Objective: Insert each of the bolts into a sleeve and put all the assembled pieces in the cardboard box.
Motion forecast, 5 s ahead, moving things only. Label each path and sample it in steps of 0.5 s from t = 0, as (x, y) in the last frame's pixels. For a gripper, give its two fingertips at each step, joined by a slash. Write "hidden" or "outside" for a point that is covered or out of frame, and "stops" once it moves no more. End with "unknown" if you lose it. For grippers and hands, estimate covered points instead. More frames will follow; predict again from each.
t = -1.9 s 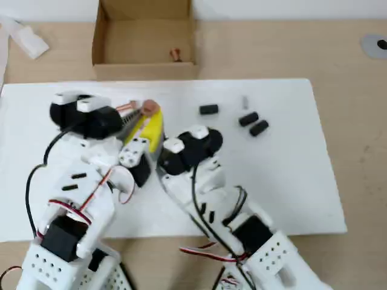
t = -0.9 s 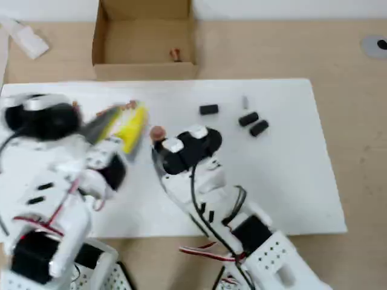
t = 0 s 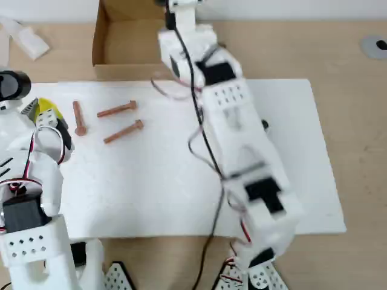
copper bolt: (117, 109) (117, 109) (117, 109) (117, 109) (117, 109) (117, 109) (117, 109) (118, 110) hidden (69, 65) (55, 73)
left gripper: (37, 98)/(41, 98) (43, 107)/(47, 107) (46, 112)/(53, 111) (51, 118)/(70, 112) (112, 106)/(121, 116) (116, 105)/(122, 117) (120, 104)/(125, 116) (123, 104)/(127, 114) (126, 105)/(130, 113) (85, 75)/(91, 78) (50, 70)/(58, 68)
right gripper: (166, 37)/(176, 35) (164, 48)/(173, 46) (161, 56)/(172, 53) (160, 58)/(179, 53) (240, 27)/(259, 25) (301, 38)/(319, 40) (326, 42)/(344, 46) (327, 43)/(345, 47) (327, 43)/(345, 47) (278, 65)/(292, 58) (234, 104)/(241, 88)

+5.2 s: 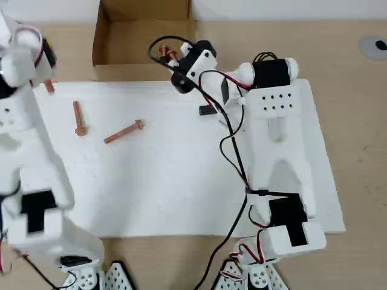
copper bolt: (45, 79) (44, 102) (51, 143) (50, 151) (52, 154) (52, 154) (52, 154) (52, 154) (52, 154) (51, 150) (50, 141)
black sleeve: (209, 109) (209, 109) hidden hidden hidden hidden hidden hidden hidden hidden (197, 50)
left gripper: (41, 77)/(50, 74) (42, 106)/(56, 104) (47, 144)/(59, 141) (45, 150)/(57, 146) (47, 153)/(59, 150) (47, 153)/(59, 150) (48, 153)/(60, 150) (48, 153)/(60, 150) (48, 153)/(60, 150) (47, 149)/(59, 146) (45, 140)/(56, 135)
right gripper: (221, 123)/(225, 104) (215, 123)/(214, 103) (207, 121)/(206, 101) (204, 123)/(204, 103) (197, 127)/(198, 105) (200, 122)/(200, 103) (204, 126)/(203, 105) (203, 121)/(203, 106) (197, 117)/(196, 105) (189, 99)/(192, 88) (190, 65)/(201, 57)

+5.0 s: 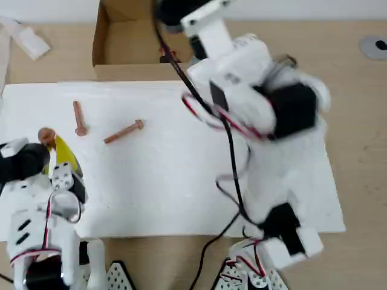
copper bolt: (50, 141) (50, 118) (90, 118) (122, 124) (140, 128) (145, 127) (152, 122) (155, 122) (157, 125) (157, 129) (172, 133)
black sleeve: (197, 50) (199, 91) (185, 118) (162, 146) (162, 143) (161, 141) (163, 142) (164, 142) (164, 142) (164, 142) (174, 139)
left gripper: (45, 140)/(56, 135) (43, 118)/(59, 112) (81, 116)/(99, 109) (105, 120)/(124, 115) (124, 120)/(142, 117) (129, 117)/(147, 114) (137, 112)/(155, 110) (141, 112)/(159, 110) (144, 115)/(161, 114) (144, 121)/(170, 124) (109, 116)/(136, 118)
right gripper: (190, 65)/(201, 57) (189, 95)/(204, 87) (178, 126)/(191, 117) (155, 151)/(169, 141) (154, 148)/(168, 136) (153, 146)/(167, 135) (156, 147)/(170, 136) (158, 147)/(171, 136) (158, 147)/(171, 136) (158, 147)/(171, 136) (165, 140)/(179, 129)

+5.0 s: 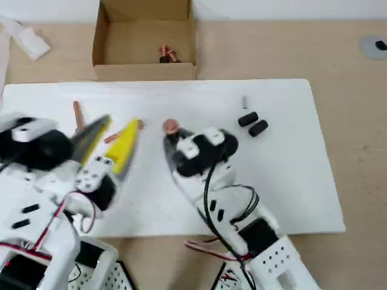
copper bolt: (172, 133) hidden hidden hidden (157, 51) (154, 53) (162, 53) stops
black sleeve: (174, 139) hidden hidden hidden (154, 60) (154, 60) (162, 60) stops
left gripper: (109, 116)/(136, 118) (86, 117)/(105, 119) (62, 118)/(73, 119) (45, 120)/(51, 119) (53, 124)/(66, 121) (83, 125)/(102, 128) (123, 124)/(132, 136) (128, 122)/(136, 134) (130, 122)/(137, 134) (132, 121)/(138, 132) (134, 122)/(140, 131)
right gripper: (165, 140)/(179, 129) (164, 107)/(177, 98) (164, 74)/(175, 68) (162, 49)/(174, 46) (160, 59)/(178, 53) (208, 55)/(225, 52) (270, 52)/(288, 53) (276, 58)/(294, 60) (275, 61)/(293, 63) (275, 62)/(293, 63) (273, 65)/(291, 67)

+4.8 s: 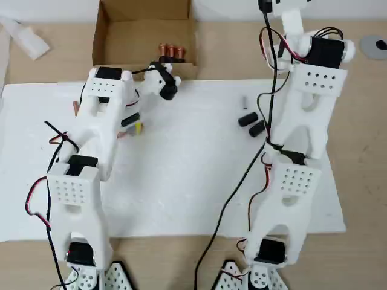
copper bolt: (126, 131) (127, 131) (127, 109) (126, 135) (126, 152) (126, 155) (125, 159) (121, 165) (116, 172) (114, 169) (81, 145)
black sleeve: (248, 119) (248, 119) (248, 119) (248, 119) (248, 119) hidden hidden hidden hidden (246, 114) (237, 85)
black sleeve: (259, 128) (259, 128) (259, 128) (259, 128) (259, 128) hidden hidden hidden (304, 265) (311, 268) (310, 264)
left gripper: (133, 121)/(139, 131) (135, 123)/(140, 130) (135, 95)/(143, 101) (127, 130)/(137, 133) (121, 152)/(133, 153) (121, 156)/(133, 157) (121, 159)/(132, 160) (117, 163)/(130, 164) (114, 169)/(127, 169) (111, 166)/(124, 166) (78, 145)/(91, 142)
right gripper: (275, 62)/(293, 63) (270, 71)/(288, 72) (244, 100)/(263, 101) (241, 107)/(260, 111) (240, 115)/(257, 121) (240, 120)/(256, 127) (239, 120)/(254, 129) (239, 120)/(251, 128) (241, 118)/(249, 127) (241, 113)/(250, 121) (231, 88)/(244, 90)

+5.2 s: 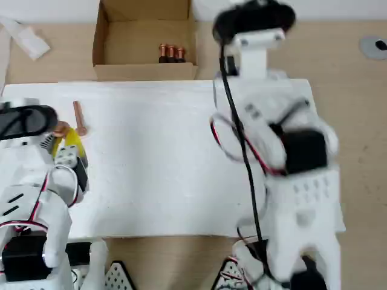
copper bolt: (61, 130) (64, 93) (130, 90) (152, 97) (148, 111) (153, 108) (161, 103) (168, 97) (174, 102) (176, 105) (175, 105)
black sleeve: (232, 66) (208, 127) (178, 146) (172, 137) (172, 134) (179, 126) (182, 124) stops
black sleeve: (309, 265) hidden hidden (304, 288) stops
left gripper: (57, 132)/(70, 127) (55, 95)/(71, 86) (114, 88)/(132, 83) (134, 93)/(154, 91) (132, 101)/(152, 102) (136, 99)/(157, 98) (145, 92)/(165, 91) (152, 84)/(172, 85) (159, 92)/(178, 92) (161, 97)/(181, 96) (161, 97)/(180, 95)
right gripper: (224, 74)/(239, 71) (202, 133)/(216, 125) (173, 150)/(184, 140) (167, 141)/(180, 131) (166, 138)/(180, 128) (173, 131)/(186, 121) (175, 128)/(189, 119) stops

